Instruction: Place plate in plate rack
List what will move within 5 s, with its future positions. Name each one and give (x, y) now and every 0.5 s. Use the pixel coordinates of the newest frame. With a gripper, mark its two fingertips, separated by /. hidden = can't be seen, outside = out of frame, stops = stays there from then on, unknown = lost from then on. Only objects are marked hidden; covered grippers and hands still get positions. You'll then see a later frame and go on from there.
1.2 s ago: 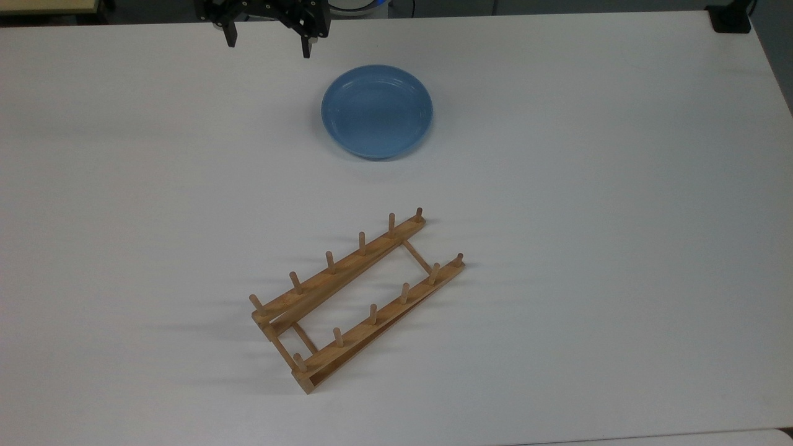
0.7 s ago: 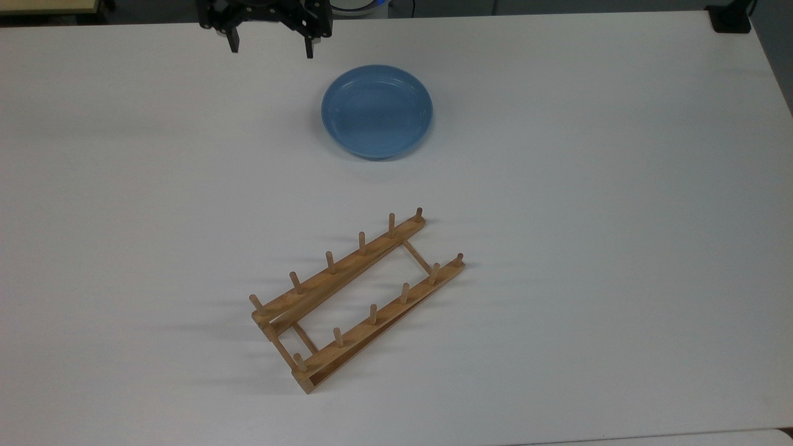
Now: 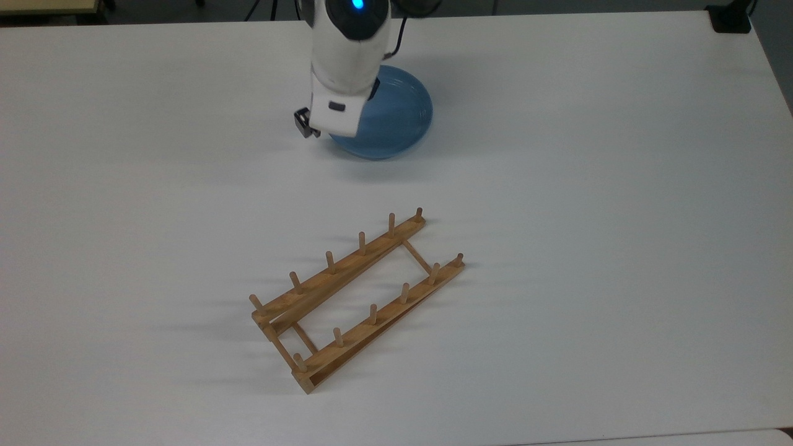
blue plate: (377, 111) (378, 113) (389, 122) (390, 153) (358, 201) (341, 230) (356, 257) (357, 270) stops
gripper: (316, 131)/(350, 111) (335, 138)/(339, 136) (329, 132)/(331, 130) (336, 131)/(340, 130) (281, 152)/(285, 153) (272, 169)/(276, 171) (301, 205)/(304, 206) (299, 214)/(311, 220) (294, 208)/(329, 229) (335, 169)/(403, 198) (278, 86)/(348, 94)

